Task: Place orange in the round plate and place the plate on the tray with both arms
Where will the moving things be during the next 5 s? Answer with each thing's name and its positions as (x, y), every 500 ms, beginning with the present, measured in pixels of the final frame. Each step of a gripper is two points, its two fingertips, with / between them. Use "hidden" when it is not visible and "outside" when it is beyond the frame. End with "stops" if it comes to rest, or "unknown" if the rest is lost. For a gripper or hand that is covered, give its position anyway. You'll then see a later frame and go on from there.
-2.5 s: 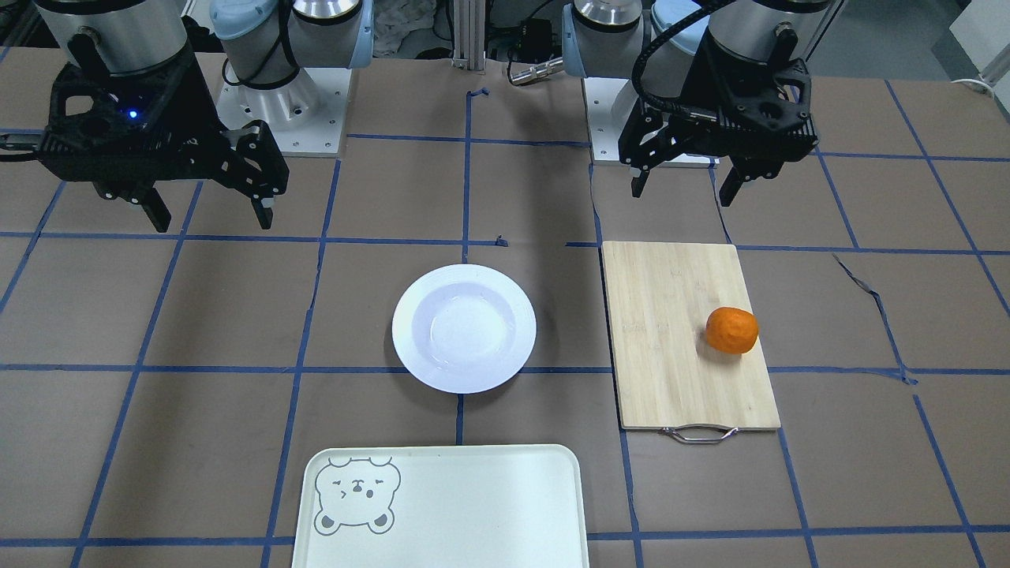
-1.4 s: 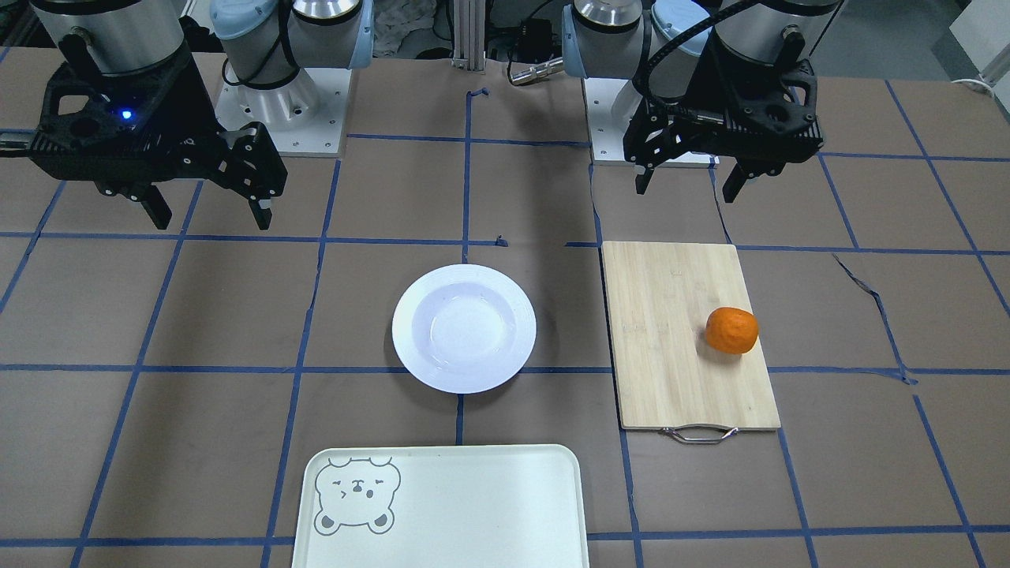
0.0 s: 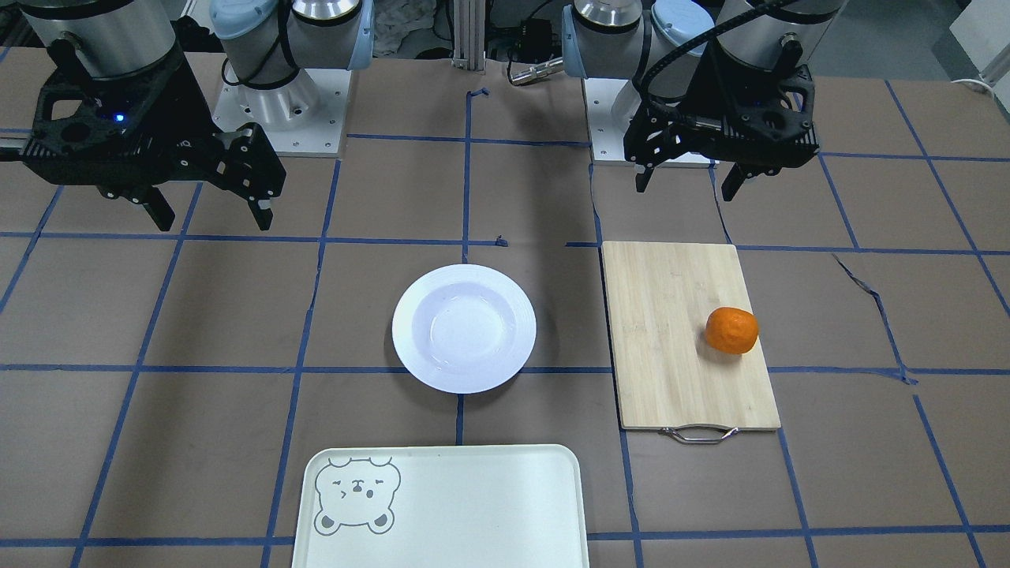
orange: (731, 330) (731, 330) (731, 330) (729, 330) (728, 331) (663, 328) (571, 321) (508, 313) (467, 305) stops
robot's left gripper: (722, 196)/(643, 188) (727, 252)/(657, 247) (749, 305)/(688, 298) (758, 330)/(701, 318) (748, 334)/(706, 324) (708, 335)/(665, 334) (568, 308)/(526, 313) (493, 296)/(453, 305) (500, 301)/(451, 311) (561, 267)/(496, 275) (608, 202)/(533, 200)
robot's right gripper: (269, 223)/(179, 224) (268, 223)/(179, 224) (269, 222)/(179, 223) (270, 222)/(180, 223) (272, 224)/(184, 225) (272, 224)/(184, 224) (273, 224)/(184, 224) (272, 224)/(184, 225) (273, 224)/(184, 225) (284, 228)/(199, 231) (330, 262)/(262, 272)

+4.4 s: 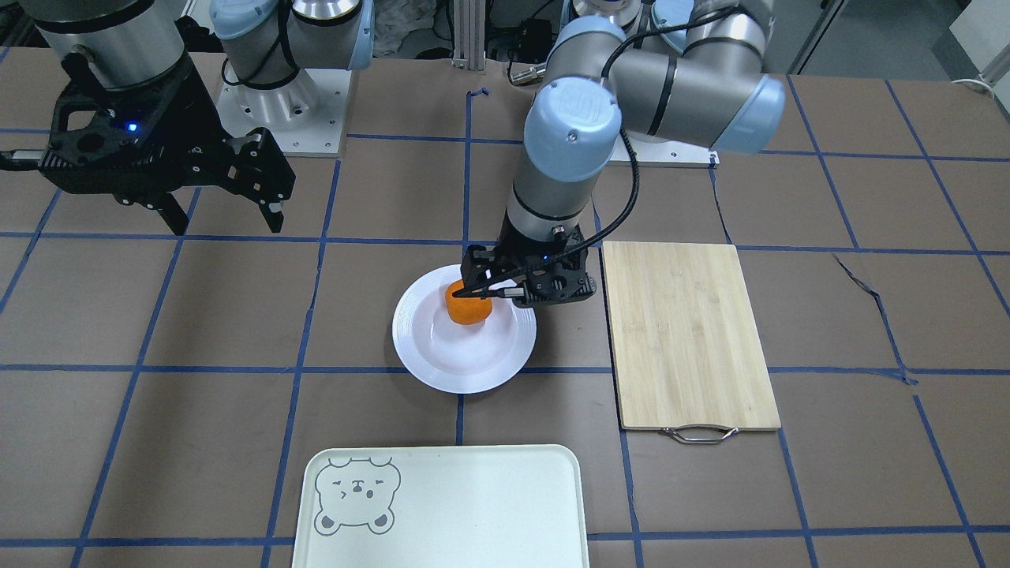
robot's left gripper: (542, 287)/(481, 295) (599, 208)/(527, 211) (677, 224)/(596, 215) (716, 218)/(633, 209) stops
robot's right gripper: (279, 225)/(191, 228) (318, 247)/(244, 256) (369, 292)/(313, 304) (404, 320)/(359, 334) (424, 327)/(383, 340) (433, 329)/(395, 341) (435, 328)/(398, 338) (442, 320)/(406, 330) (444, 320)/(414, 328) (438, 324)/(425, 327) (434, 325)/(430, 326)

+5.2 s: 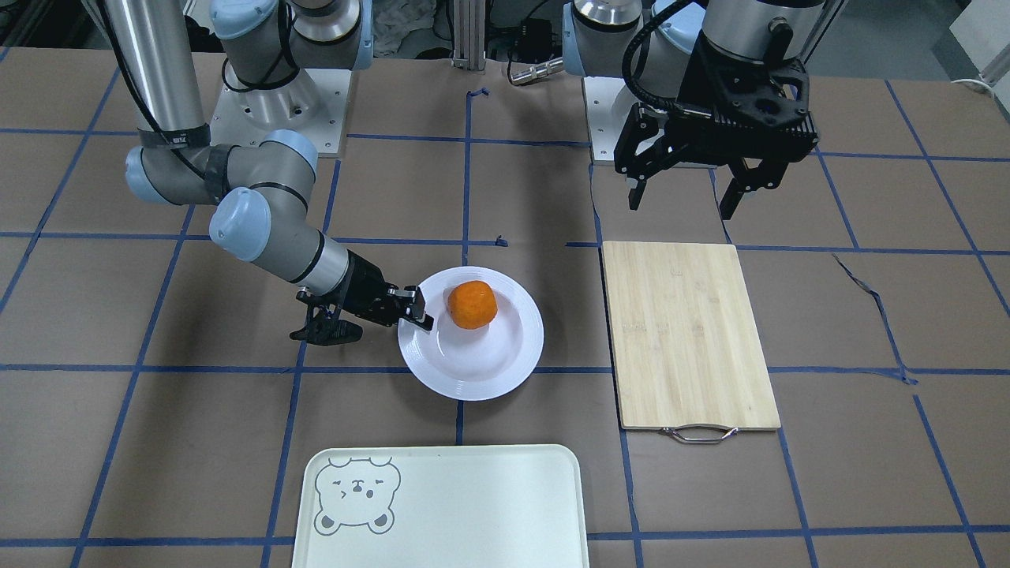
orange: (472, 305) (473, 314) (473, 344) (472, 410) (466, 452) (458, 486) (450, 519) (445, 534) stops
white round plate: (470, 333) (469, 340) (468, 372) (466, 448) (461, 488) (455, 514) (448, 540) (442, 553) (436, 560) stops
robot's right gripper: (434, 325)/(430, 326) (433, 325)/(429, 325) (430, 343)/(426, 343) (423, 416)/(418, 416) (420, 499)/(416, 498) (412, 533)/(407, 532) (397, 544)/(393, 543) (385, 549)/(368, 542) (330, 535)/(281, 513) (281, 427)/(212, 408) (284, 305)/(199, 290)

